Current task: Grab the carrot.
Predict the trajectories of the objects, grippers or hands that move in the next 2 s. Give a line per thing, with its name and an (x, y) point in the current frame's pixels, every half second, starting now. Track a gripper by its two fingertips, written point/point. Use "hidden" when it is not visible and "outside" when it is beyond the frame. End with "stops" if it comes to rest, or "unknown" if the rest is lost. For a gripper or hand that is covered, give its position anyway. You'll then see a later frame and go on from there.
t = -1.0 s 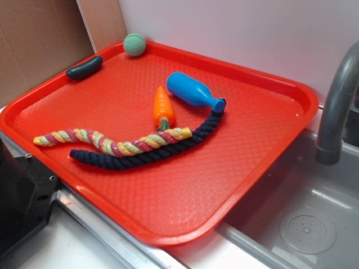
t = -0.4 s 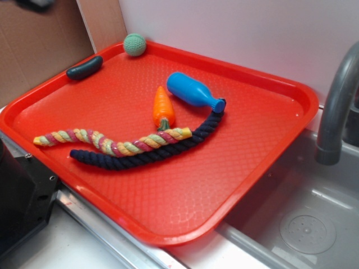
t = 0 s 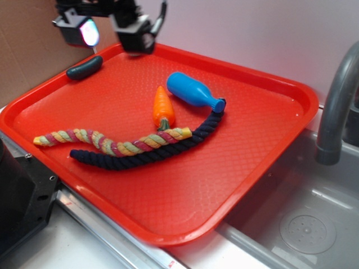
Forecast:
orange toy carrot: (163, 110) (163, 110) (163, 110) (159, 114) (103, 65)
blue plastic bottle: (194, 91) (194, 91) (194, 91) (201, 87) (203, 86)
robot's right gripper: (94, 44)/(138, 47) (133, 82)/(179, 78) (144, 101)/(186, 99) (155, 111)/(184, 110) (112, 61)/(137, 65)

